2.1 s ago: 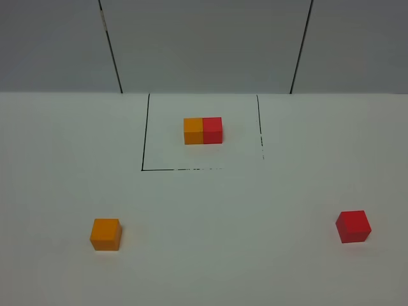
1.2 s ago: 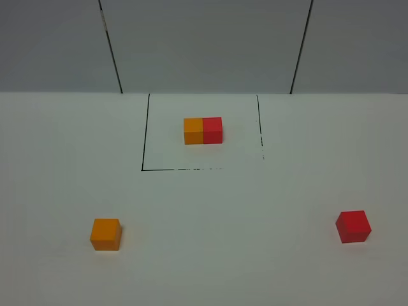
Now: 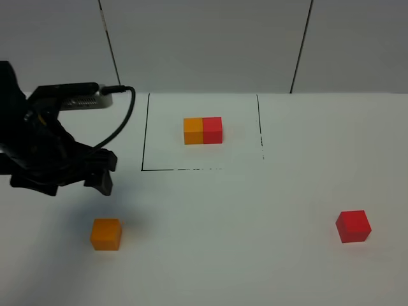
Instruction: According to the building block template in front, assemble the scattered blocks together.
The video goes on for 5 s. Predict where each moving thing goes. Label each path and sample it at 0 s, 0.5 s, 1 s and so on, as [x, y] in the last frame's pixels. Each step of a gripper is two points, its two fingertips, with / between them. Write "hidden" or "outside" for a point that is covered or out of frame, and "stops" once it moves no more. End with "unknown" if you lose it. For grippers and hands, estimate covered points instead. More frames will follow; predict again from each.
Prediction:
orange block: [106, 235] [106, 235] [106, 235] [106, 235] [106, 235] [106, 235] [107, 236] [100, 225] [92, 213] hidden [163, 192]
left gripper: [52, 194]/[107, 194] [71, 218]/[123, 217] [62, 220]/[117, 220] [72, 230]/[126, 228] [81, 239]/[132, 237] [85, 243]/[134, 242] [91, 247]/[128, 245] [87, 236]/[116, 237] [88, 204]/[111, 214] [116, 185]/[127, 206] [152, 189]/[151, 216]

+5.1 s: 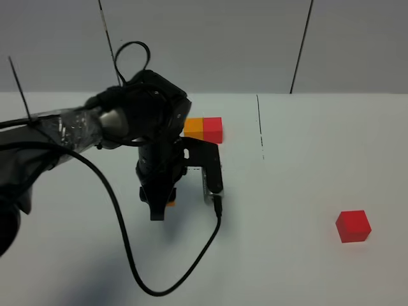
orange block: [163, 192] [191, 203] [202, 203] [208, 207] stops
left gripper: [161, 190]/[157, 219] [189, 200]/[184, 227] [199, 200]/[195, 227] [205, 203]/[201, 230] [206, 199]/[201, 230] [206, 185]/[200, 223] [184, 159]/[200, 192] outside outside outside outside

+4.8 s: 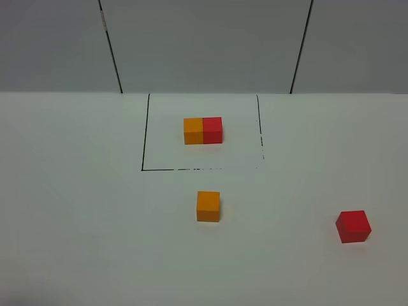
right gripper: outside outside outside outside outside outside outside [338, 231]/[397, 226] [314, 240]/[373, 231] [318, 241]/[376, 232] [322, 243]/[379, 234]

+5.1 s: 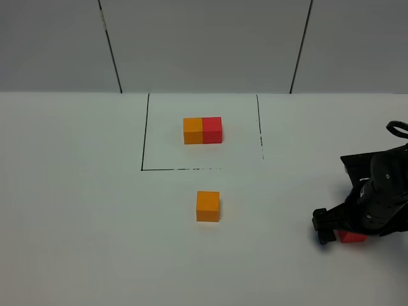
red block: [353, 226] [355, 219] [356, 212] [307, 198] [256, 197] [243, 204] [239, 206] [238, 207] [235, 207] stops
right gripper: [323, 243]/[380, 234] [334, 235]/[374, 222] [345, 226]/[367, 209] [308, 219]/[311, 194] [263, 221]/[258, 192] [248, 228]/[245, 199] [243, 231]/[241, 202] [241, 232]/[239, 203] [238, 233]/[236, 204] stops

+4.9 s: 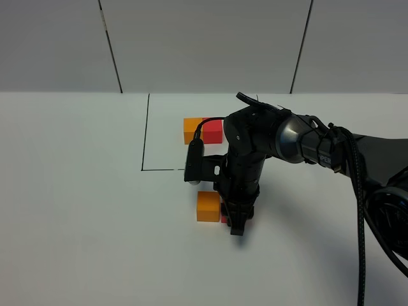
right gripper: [237, 234]/[235, 204] [234, 234]/[231, 204] [235, 234]/[231, 204] [234, 234]/[232, 202] [229, 231]/[233, 190] [239, 206]/[246, 167] [282, 177]/[304, 148] [354, 194]/[390, 179] outside outside outside

